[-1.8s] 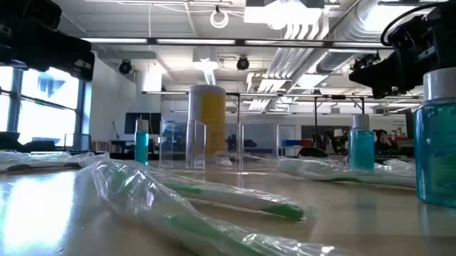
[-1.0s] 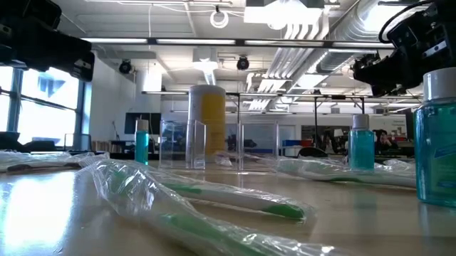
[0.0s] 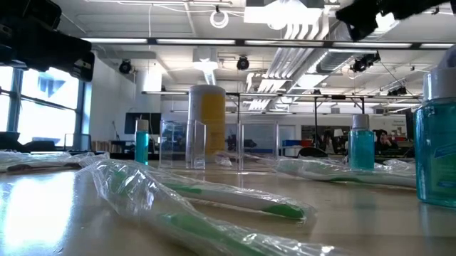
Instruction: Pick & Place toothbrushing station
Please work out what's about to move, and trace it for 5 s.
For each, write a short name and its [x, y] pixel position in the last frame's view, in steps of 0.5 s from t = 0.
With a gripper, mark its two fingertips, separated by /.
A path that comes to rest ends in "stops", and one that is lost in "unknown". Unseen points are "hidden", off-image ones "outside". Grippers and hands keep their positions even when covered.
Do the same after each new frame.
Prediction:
small blue mouthwash bottle: [361, 144] [361, 144] [361, 144] [362, 144] [362, 144] [362, 144] [363, 144] [363, 144] [342, 111] [268, 39] [222, 84]
robot's right gripper: outside/[335, 14] [348, 59]/[347, 72] [352, 81]/[351, 91] [346, 119]/[348, 122] [354, 123]/[357, 127] [353, 138]/[356, 139] [357, 148]/[359, 147] [360, 148]/[360, 147] [353, 118]/[352, 118] [265, 35]/[265, 39] [222, 83]/[222, 84]

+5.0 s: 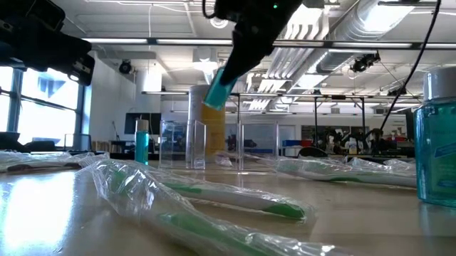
small blue mouthwash bottle: [222, 84] [229, 98] [240, 100] [247, 104] [243, 118] [238, 132] [237, 134] [237, 135] [238, 138] stops
clear plastic organizer: [219, 146] [219, 146] [229, 146] [237, 146] [237, 146] [237, 146] [237, 146] [237, 146] [239, 146] [244, 146] [244, 146]
robot's right gripper: [222, 83]/[222, 84] [231, 98]/[231, 98] [239, 101]/[239, 101] [249, 101]/[248, 102] [243, 101]/[242, 101] [242, 136]/[241, 134] [240, 137]/[239, 136] stops

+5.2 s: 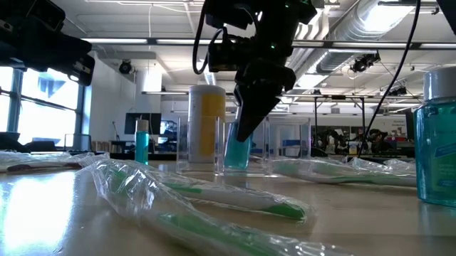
robot's right gripper: [240, 139]/[239, 138] [240, 138]/[239, 137] [249, 141]/[249, 140] [249, 141]/[249, 139] [249, 130]/[249, 129] [253, 104]/[254, 105] [315, 50]/[310, 60] [363, 59]/[359, 60] [374, 65]/[375, 67] [355, 116]/[367, 117] [352, 152]/[364, 152]

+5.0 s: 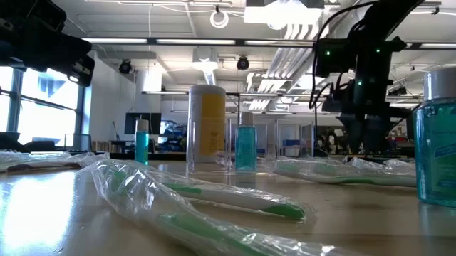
wrapped green toothbrush: [372, 164] [372, 164] [371, 164] [355, 120] [329, 47] [306, 31] [282, 52] [276, 90] [278, 110] [275, 112] [272, 114]
robot's right gripper: [352, 152]/[364, 152] [353, 176]/[364, 174] [355, 173]/[355, 173] [345, 147]/[345, 147] [308, 29]/[308, 29] outside [279, 24]/[279, 24] [269, 62]/[269, 63] [269, 78]/[269, 80] [269, 79]/[270, 87] [276, 44]/[275, 55]

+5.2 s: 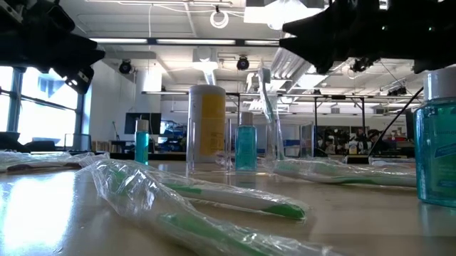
wrapped purple toothbrush: [51, 166] [51, 166] [51, 166] [51, 166] [52, 166] [53, 165] [55, 164] [57, 159] [74, 132] [125, 84] [175, 35]
robot's left gripper: [102, 60]/[95, 52] [108, 69]/[94, 54] [102, 114]/[101, 108] [81, 146]/[86, 144] [77, 153]/[83, 152] [58, 170]/[65, 174] [61, 174]/[62, 174] [78, 156]/[78, 156] [79, 141]/[79, 141] [84, 109]/[84, 109] outside
robot's right gripper: [285, 24]/[281, 38] outside/[299, 5] outside/[304, 13] [315, 3]/[303, 16] [316, 3]/[303, 18] [316, 11]/[303, 24] [316, 12]/[303, 25] [316, 17]/[303, 28] [317, 24]/[304, 35] [317, 25]/[304, 36] [316, 10]/[303, 25]

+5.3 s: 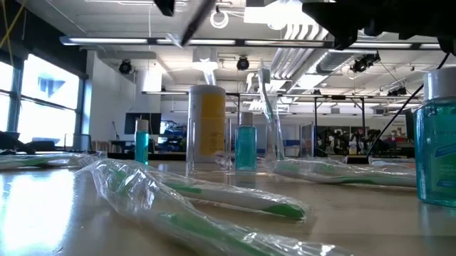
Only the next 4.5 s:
wrapped purple toothbrush: [205, 6] [259, 13] [279, 30] [280, 35] [284, 40] [284, 47] [302, 55] [297, 69] [292, 85] [285, 108]
robot's left gripper: outside outside [291, 11]/[291, 11] [290, 20]/[290, 19] [292, 17]/[293, 12] [285, 25]/[288, 15] [234, 19]/[240, 17] [183, 26]/[187, 24] [158, 55]/[163, 54] [158, 57]/[163, 55]
robot's right gripper: outside/[304, 6] outside outside outside outside outside [312, 9]/[312, 10] [301, 35]/[301, 36] [288, 59]/[288, 59] [278, 82]/[278, 82]

